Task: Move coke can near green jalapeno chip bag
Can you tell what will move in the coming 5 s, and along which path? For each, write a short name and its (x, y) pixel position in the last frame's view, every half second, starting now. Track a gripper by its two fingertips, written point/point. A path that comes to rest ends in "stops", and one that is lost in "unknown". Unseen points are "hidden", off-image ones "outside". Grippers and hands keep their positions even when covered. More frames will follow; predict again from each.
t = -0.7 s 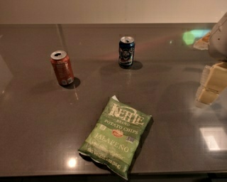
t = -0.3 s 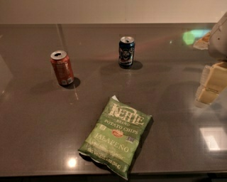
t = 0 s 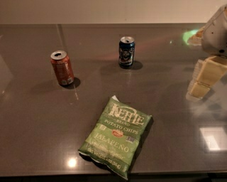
red coke can: (63, 68) (63, 68) (63, 68) (63, 68) (63, 68) (63, 68) (63, 68) (63, 68) (63, 68) (62, 69) (68, 68)
robot gripper with tan fingers: (191, 98)/(189, 42) (166, 86)/(170, 34) (137, 78)/(146, 30) (109, 72)/(122, 28) (90, 69)/(105, 28) (74, 69)/(90, 31) (61, 73)/(77, 36) (52, 76)/(68, 41) (51, 77)/(66, 45) (52, 75)/(63, 53) (60, 72)/(68, 55)

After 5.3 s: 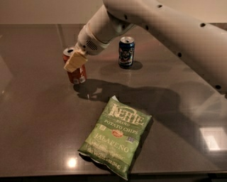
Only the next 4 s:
red coke can: (75, 66) (91, 72) (99, 79) (103, 83) (103, 84) (100, 84) (97, 87) stops
robot gripper with tan fingers: (67, 70)/(74, 53) (83, 76)/(90, 58) (92, 83)/(98, 63) (96, 88)/(102, 67) (96, 89)/(102, 68) (93, 90)/(99, 69) (90, 92)/(96, 71) (89, 93)/(94, 73) (89, 93)/(95, 73)

